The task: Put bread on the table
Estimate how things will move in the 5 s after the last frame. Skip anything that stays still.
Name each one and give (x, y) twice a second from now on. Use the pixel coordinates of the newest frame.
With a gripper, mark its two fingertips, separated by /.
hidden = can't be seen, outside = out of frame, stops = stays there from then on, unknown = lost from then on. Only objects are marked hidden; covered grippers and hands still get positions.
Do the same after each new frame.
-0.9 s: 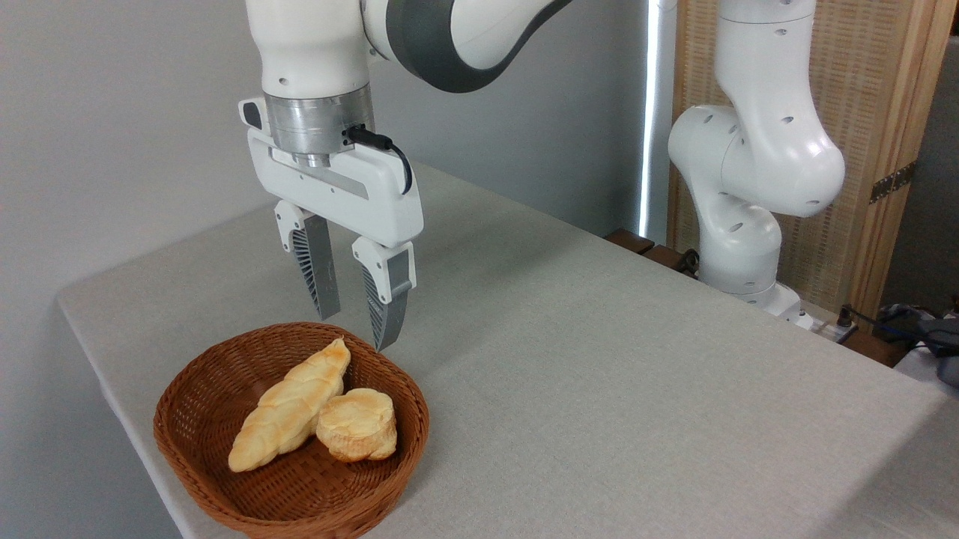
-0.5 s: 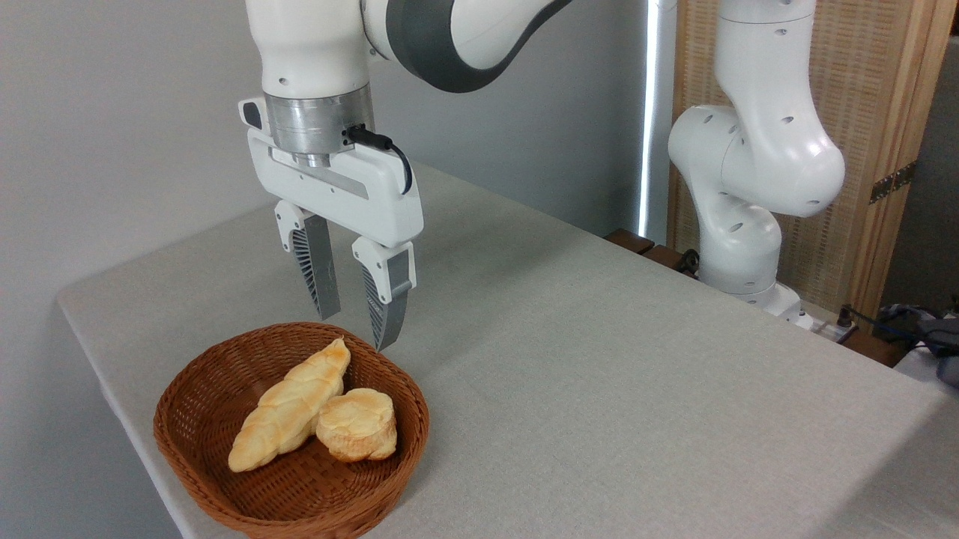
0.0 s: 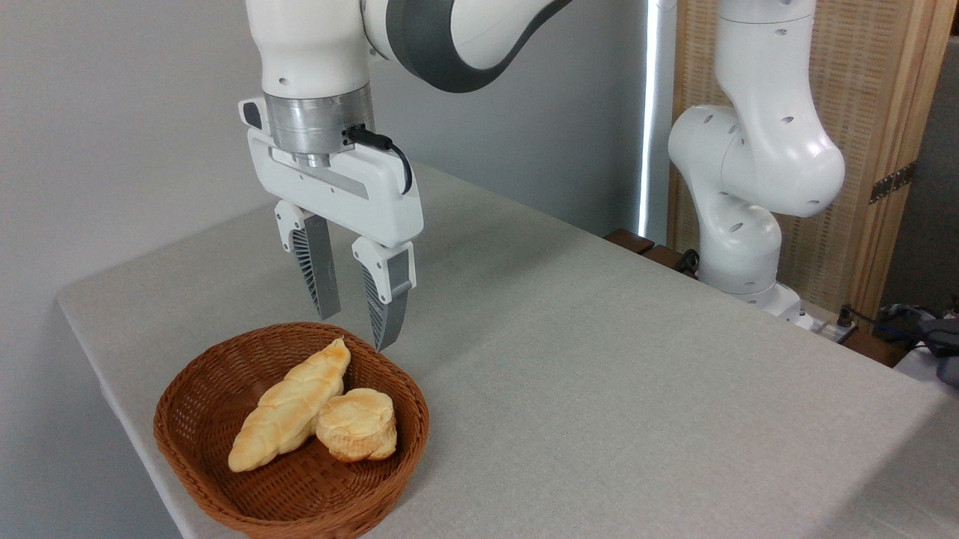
robot gripper: (330, 316)/(384, 347) (330, 316)/(384, 348) (331, 316)/(384, 348) (331, 316)/(384, 349) (331, 316)/(379, 352) (313, 358)/(352, 398) (324, 389)/(358, 436) (332, 404)/(366, 449) (336, 410)/(369, 454) stops

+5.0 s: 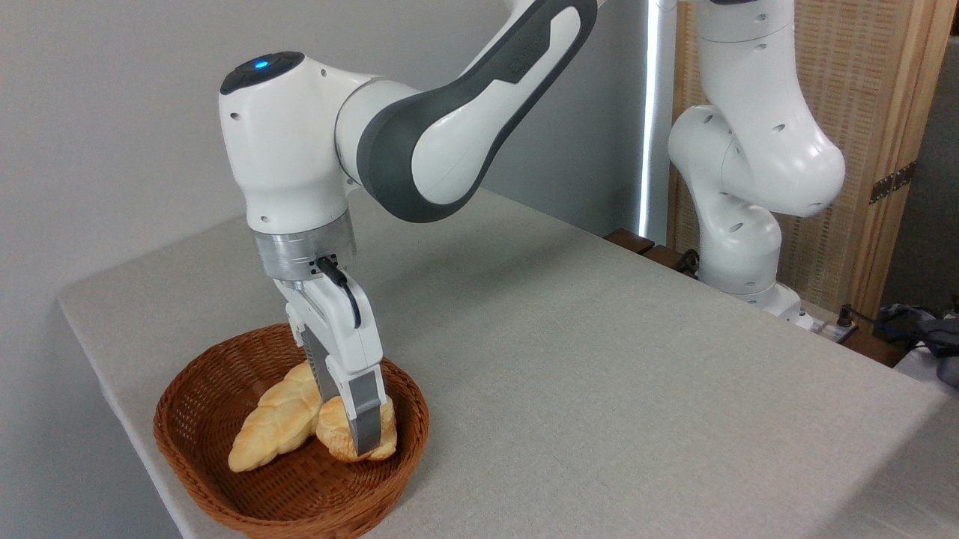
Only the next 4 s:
round golden bread bun: (357, 424) (347, 410) (337, 396) (360, 383) (406, 370) (451, 356) (449, 360) stops
robot gripper: (337, 412)/(369, 452) (328, 396)/(354, 432) (320, 381)/(339, 411) (342, 367)/(361, 394) (386, 356)/(409, 381) (430, 344)/(457, 367) (426, 347)/(457, 372) (411, 342)/(455, 377) (381, 325)/(424, 365)

